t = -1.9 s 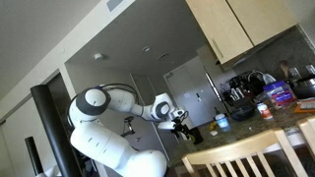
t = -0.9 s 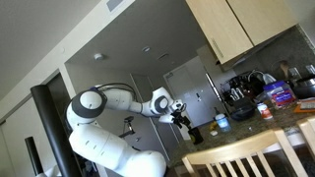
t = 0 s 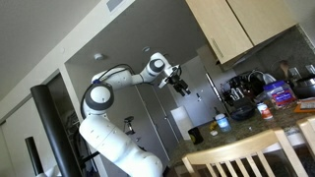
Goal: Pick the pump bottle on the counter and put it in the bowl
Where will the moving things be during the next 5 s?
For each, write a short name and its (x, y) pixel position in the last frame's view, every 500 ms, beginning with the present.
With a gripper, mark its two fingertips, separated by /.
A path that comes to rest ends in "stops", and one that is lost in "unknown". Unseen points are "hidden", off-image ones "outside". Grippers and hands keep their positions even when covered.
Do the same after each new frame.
gripper: (190, 93)/(185, 95) (199, 95)/(193, 97) (209, 106)/(203, 105) (213, 110)/(208, 107) (213, 108)/(207, 104) (216, 113)/(210, 108) (213, 109)/(208, 105) (211, 116)/(207, 114) (219, 120)/(214, 119) (223, 116)/(218, 114) (223, 116)/(218, 114)

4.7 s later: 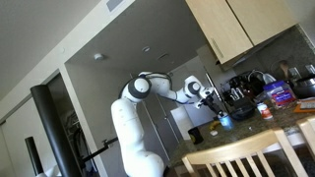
blue pump bottle: (225, 120) (225, 120) (225, 120) (225, 120) (225, 120) (225, 120) (225, 120) (225, 120) (226, 120) (227, 113) (228, 104)
gripper: (223, 116)/(218, 114) (223, 115)/(217, 113) (222, 114)/(217, 112) (223, 115)/(218, 113) (224, 119)/(220, 117) (225, 119)/(221, 117) (226, 116)/(223, 115) (226, 116)/(223, 115) (226, 116)/(223, 115) (226, 117)/(224, 116) (226, 102)/(224, 100)

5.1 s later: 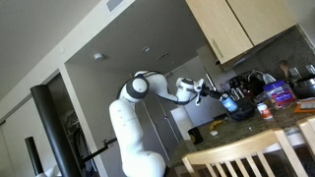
blue pump bottle: (228, 102) (224, 94) (219, 85) (218, 80) (229, 87) (234, 100) (234, 104) (234, 109) (235, 108) (237, 107) (237, 107)
gripper: (226, 99)/(224, 97) (220, 87)/(218, 85) (217, 88)/(214, 86) (217, 72)/(216, 71) (228, 82)/(227, 82) (234, 96)/(232, 94) (235, 105)/(232, 103) (234, 107)/(231, 105) (231, 111)/(229, 108) (233, 105)/(231, 102) (219, 94)/(216, 92)

